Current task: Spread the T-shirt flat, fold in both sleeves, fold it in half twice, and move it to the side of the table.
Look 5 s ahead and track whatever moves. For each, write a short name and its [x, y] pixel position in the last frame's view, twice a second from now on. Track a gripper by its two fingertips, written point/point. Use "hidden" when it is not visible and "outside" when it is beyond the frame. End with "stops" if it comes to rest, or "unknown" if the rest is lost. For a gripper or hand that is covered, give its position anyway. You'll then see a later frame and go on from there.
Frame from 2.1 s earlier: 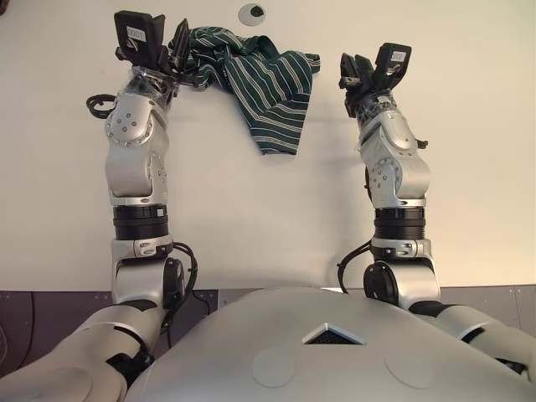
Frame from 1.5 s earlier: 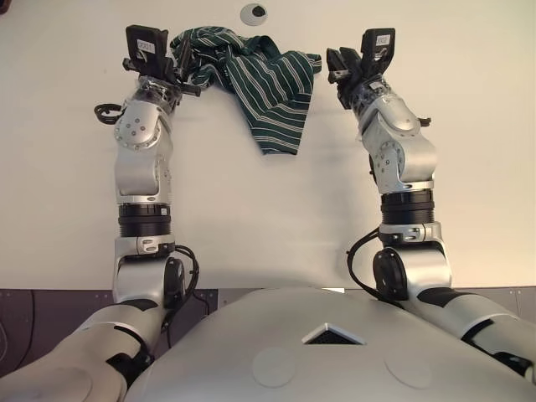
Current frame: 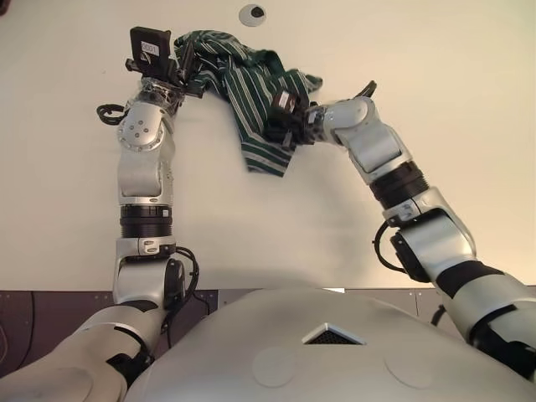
green striped T-shirt: [251, 90] [273, 113] [294, 136] [307, 149] [307, 149] [307, 149] [307, 149] [306, 149] [305, 148] [301, 145] [297, 141]
left gripper: [191, 42]/[170, 39] [221, 75]/[203, 67] [252, 108]/[235, 94] [262, 124]/[251, 110] [250, 120]/[246, 112] [251, 133]/[245, 122] [255, 146]/[245, 132] [252, 140]/[244, 128] [249, 122]/[246, 116] [228, 91]/[225, 87] [210, 79]/[206, 75]
right gripper: [267, 134]/[269, 128] [292, 120]/[296, 111] [317, 107]/[322, 94] [331, 100]/[337, 85] [329, 102]/[336, 88] [329, 102]/[337, 88] [330, 103]/[337, 89] [330, 103]/[337, 89] [330, 102]/[337, 88] [338, 93]/[346, 81] [344, 98]/[349, 89]

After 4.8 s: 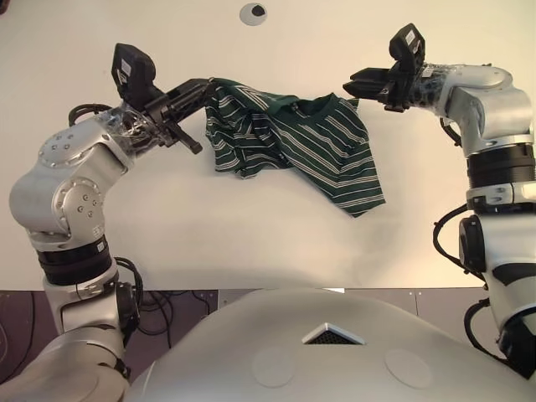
green striped T-shirt: [299, 142] [295, 139] [293, 137] [292, 124] [290, 68] [289, 17] [272, 92] [301, 151] [300, 144] [296, 143] [293, 142]
left gripper: [214, 84]/[211, 80] [203, 73]/[199, 69] [198, 69]/[194, 64] [195, 64]/[192, 60] outside outside outside [225, 38]/[222, 33] [222, 35]/[219, 31] [217, 49]/[212, 44] [212, 63]/[205, 56]
right gripper: [343, 86]/[350, 77] [345, 116]/[348, 108] [348, 122]/[352, 113] [348, 123]/[350, 118] outside outside outside [367, 37]/[369, 31] [360, 37]/[363, 33] [375, 40]/[381, 34] [390, 43]/[399, 36]

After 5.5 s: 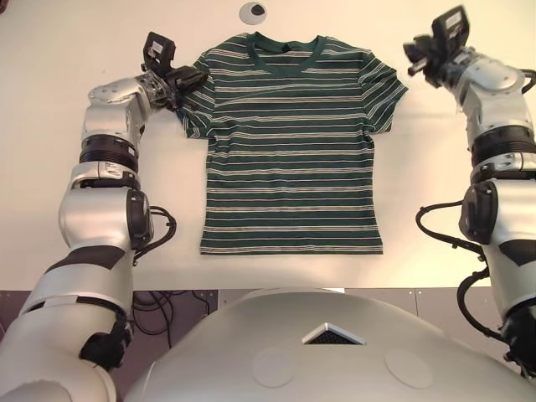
green striped T-shirt: [290, 141] [290, 141] [290, 141] [289, 141] [284, 140] [284, 141] [284, 141] [285, 140] [297, 138] [303, 137] [302, 138]
left gripper: [208, 76]/[198, 68] [186, 89]/[181, 82] [174, 97]/[171, 92] [168, 86]/[165, 82] [209, 67]/[205, 64] [251, 77]/[246, 75] [234, 30]/[224, 30] [182, 23]/[164, 31] stops
right gripper: [404, 46]/[416, 37] [382, 48]/[395, 40] [363, 58]/[375, 51] [362, 60]/[374, 53] [376, 65]/[389, 60] [381, 65]/[394, 59] [397, 59]/[409, 56] [392, 85]/[402, 79] [402, 82]/[409, 77] [405, 74]/[411, 70] [395, 57]/[404, 51]

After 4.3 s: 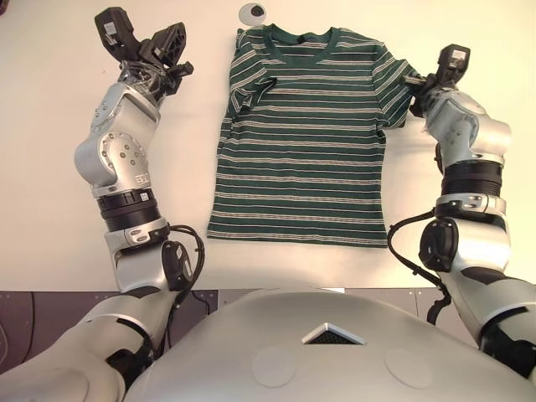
green striped T-shirt: [304, 137] [302, 138] [301, 139] [299, 140] [299, 140] [299, 140] [298, 142] [298, 146] [299, 149] [301, 160] [304, 143]
left gripper: [183, 23]/[165, 31] [185, 23]/[167, 31] [186, 23]/[169, 31] [188, 23]/[171, 31] [198, 63]/[183, 66] [203, 121]/[191, 123] [210, 223]/[202, 222] [215, 227]/[209, 225] [221, 231]/[216, 228] [229, 244]/[225, 240] [223, 157]/[219, 152]
right gripper: [409, 80]/[414, 76] [398, 63]/[407, 57] [388, 45]/[400, 38] [378, 27]/[393, 19] [347, 116]/[357, 107] [360, 126]/[371, 118] [387, 224]/[393, 219] [383, 233]/[389, 228] [380, 242]/[384, 237] [380, 255]/[384, 251] [387, 153]/[391, 148]

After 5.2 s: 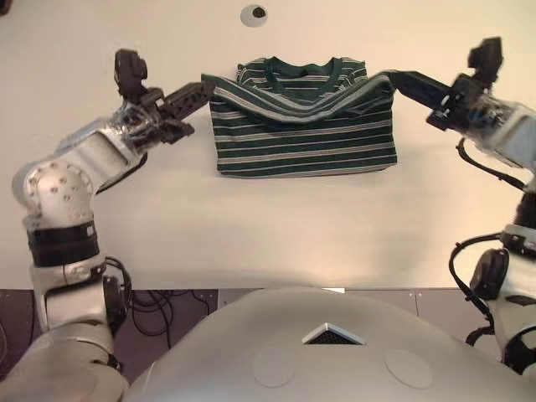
green striped T-shirt: [302, 120] [307, 110] [305, 109] [304, 107] [304, 106] [305, 103] [291, 103] [275, 103] [265, 103] [265, 103] [287, 132]
left gripper: [214, 86]/[210, 82] [234, 52]/[231, 48] [236, 56]/[233, 52] [241, 66]/[232, 60] [239, 72]/[228, 65] [228, 73]/[218, 67] [226, 65]/[216, 56] [225, 54]/[215, 41] [240, 96]/[233, 82] [234, 99]/[225, 85] [229, 111]/[222, 100]
right gripper: [387, 76]/[391, 72] [382, 64]/[385, 60] [360, 67]/[363, 62] [351, 66]/[360, 59] [348, 61]/[361, 54] [353, 49]/[366, 44] [343, 54]/[354, 47] [328, 63]/[337, 53] [322, 81]/[328, 70] [332, 88]/[336, 82] [360, 162]/[361, 149]

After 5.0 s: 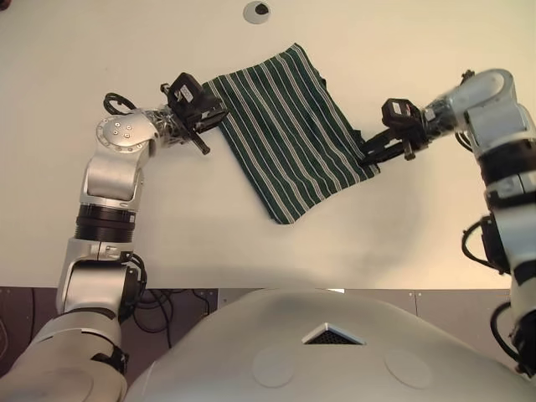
green striped T-shirt: [287, 132] [280, 127] [264, 113] [265, 115] [265, 115] [278, 126] [291, 137] [293, 132] [290, 120] [289, 103] [287, 85]
left gripper: [229, 111]/[222, 100] [229, 128]/[220, 119] [208, 72]/[197, 65] [214, 175]/[207, 171] [220, 172]/[217, 168] [227, 169]/[224, 165] [235, 166]/[231, 161] [239, 137]/[236, 132] [242, 112]/[239, 108] [250, 84]/[247, 79] [234, 12]/[227, 8]
right gripper: [360, 162]/[361, 149] [341, 125]/[344, 112] [327, 121]/[334, 113] [322, 175]/[330, 171] [305, 171]/[308, 167] [324, 159]/[327, 154] [343, 146]/[346, 141] [342, 123]/[345, 117] [334, 106]/[337, 100] [329, 87]/[332, 82] [360, 5]/[370, 0]

